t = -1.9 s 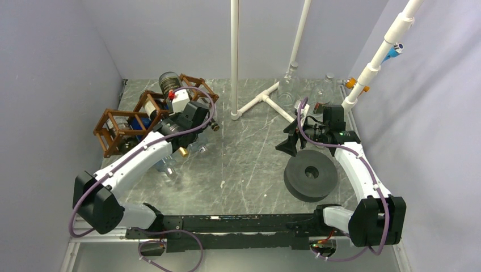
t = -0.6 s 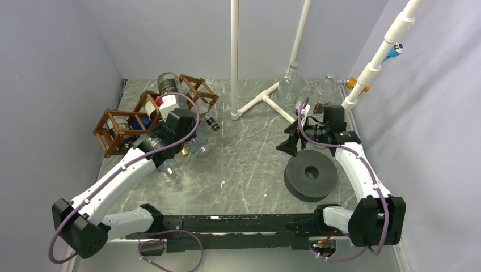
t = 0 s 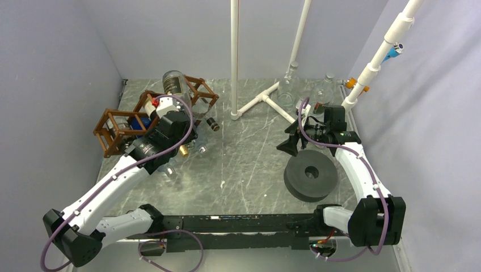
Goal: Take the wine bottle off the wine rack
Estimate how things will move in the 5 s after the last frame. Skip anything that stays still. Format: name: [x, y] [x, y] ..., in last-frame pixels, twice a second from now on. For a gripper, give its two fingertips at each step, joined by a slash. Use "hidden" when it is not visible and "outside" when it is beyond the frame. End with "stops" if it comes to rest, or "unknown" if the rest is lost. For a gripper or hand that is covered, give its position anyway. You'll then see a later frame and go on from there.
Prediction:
clear glass bottle with dark label: [179, 97] [189, 101] [200, 105] [211, 109] [222, 115] [233, 120] [242, 129] [249, 140] [254, 149] [259, 156] [260, 158]
robot's left gripper: [185, 130]/[194, 127] [192, 133]/[202, 131] [201, 137]/[210, 136] [209, 139]/[219, 138] [218, 145]/[227, 144] [227, 148]/[236, 148] [235, 154]/[243, 154] [239, 164]/[248, 164] [242, 173]/[250, 173] [248, 177]/[256, 175] [251, 178]/[258, 176]
robot's right gripper: [277, 147]/[285, 131] [277, 146]/[285, 131] [278, 146]/[286, 131] [278, 146]/[286, 131] [278, 146]/[286, 131] [280, 145]/[289, 130] [281, 155]/[286, 136] [283, 162]/[282, 138] [270, 169]/[262, 145] [258, 176]/[250, 153] [256, 175]/[249, 154]

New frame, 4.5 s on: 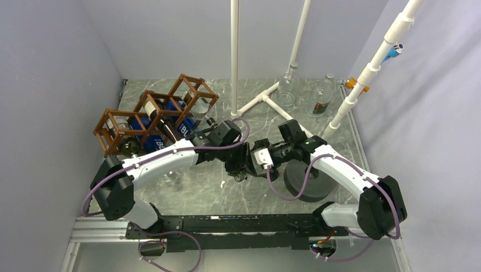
robot's left gripper: [248, 177]/[256, 175] [251, 178]/[258, 176] [250, 175]/[261, 171] [246, 172]/[260, 166] [244, 170]/[256, 165] [241, 167]/[251, 164] [232, 152]/[242, 157] [223, 152]/[236, 162] [231, 145]/[245, 156] [237, 137]/[250, 145] [246, 136]/[250, 138]

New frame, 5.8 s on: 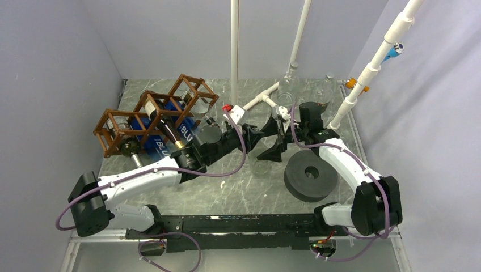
clear glass bottle with dark label: [261, 156] [260, 160] [259, 161] [261, 148] [264, 124] [264, 108] [265, 101] stops
robot's left gripper: [258, 129]/[263, 133] [263, 128]/[269, 132] [253, 121]/[270, 133] [222, 130]/[241, 142] [207, 136]/[227, 147] [203, 139]/[223, 148] [202, 139]/[222, 148] [200, 140]/[220, 149] [199, 141]/[218, 149] [197, 141]/[216, 149] [191, 137]/[212, 145]
robot's right gripper: [257, 157]/[254, 137] [253, 145]/[252, 140] [254, 149]/[253, 142] [255, 130]/[256, 124] [258, 103]/[262, 98] [261, 84]/[266, 81] [262, 77]/[268, 74] [261, 77]/[267, 74] [258, 80]/[273, 72] [262, 69]/[279, 57] [268, 86]/[284, 69]

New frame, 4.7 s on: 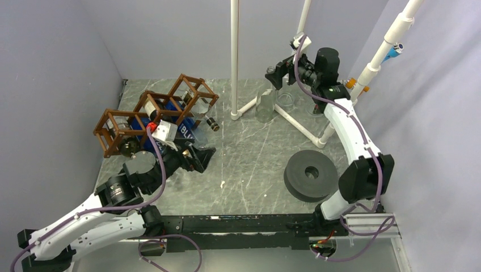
robot's left gripper: [195, 140]/[215, 148] [187, 135]/[209, 142] [181, 135]/[205, 142] [180, 139]/[204, 142] [170, 149]/[191, 142] [168, 146]/[185, 138] [168, 144]/[182, 137] [169, 141]/[179, 135] stops
robot's right gripper: [265, 75]/[281, 62] [268, 98]/[282, 82] [268, 126]/[278, 109] [269, 141]/[276, 124] [271, 141]/[277, 126] stops

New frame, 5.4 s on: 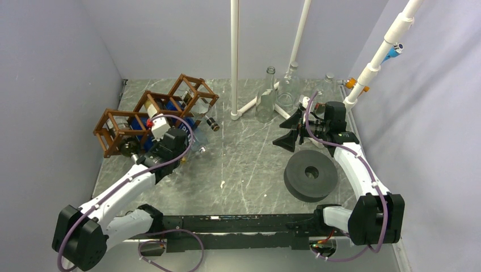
dark wine bottle with gold cap: [163, 128] [166, 133] [168, 139] [170, 144] [172, 147] [172, 147] [172, 148] [172, 148] [172, 150] [173, 152] [173, 158]
robot's left gripper: [170, 145]/[179, 141] [172, 152]/[181, 148] [173, 159]/[182, 155] [174, 164]/[183, 159] [175, 168]/[184, 163] [176, 171]/[184, 166] [177, 173]/[185, 169] [177, 174]/[186, 170] [179, 176]/[188, 172] [178, 178]/[187, 175] [178, 185]/[187, 181]
robot's right gripper: [273, 141]/[279, 126] [273, 141]/[279, 126] [273, 142]/[279, 126] [270, 143]/[275, 128] [232, 148]/[233, 134] [191, 142]/[198, 136] [178, 144]/[188, 141] [173, 146]/[183, 144] [169, 152]/[180, 151] [168, 154]/[179, 155] [168, 161]/[178, 164]

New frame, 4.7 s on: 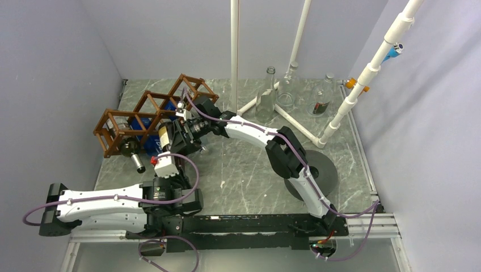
dark wine bottle with gold cap: [173, 153] [174, 161] [178, 166] [181, 171] [183, 174] [186, 175] [188, 176] [191, 177] [195, 178] [199, 179] [206, 177]
blue square bottle: [153, 145] [153, 145] [154, 146] [155, 147] [157, 150] [157, 154] [157, 158] stops
robot's left gripper: [177, 180]/[186, 177] [179, 186]/[189, 182] [183, 188]/[192, 184] [187, 195]/[195, 191] [187, 195]/[195, 191] [187, 196]/[196, 192] [189, 197]/[198, 194] [189, 199]/[198, 196] [187, 202]/[196, 199] [190, 204]/[200, 201] [201, 198]/[210, 196]
robot's right gripper: [168, 155]/[179, 157] [169, 162]/[180, 165] [174, 165]/[187, 167] [181, 172]/[194, 173] [181, 170]/[192, 169] [185, 170]/[195, 163] [193, 174]/[200, 163] [205, 179]/[204, 159] [217, 191]/[206, 170] [210, 197]/[197, 176] [220, 195]/[208, 172]

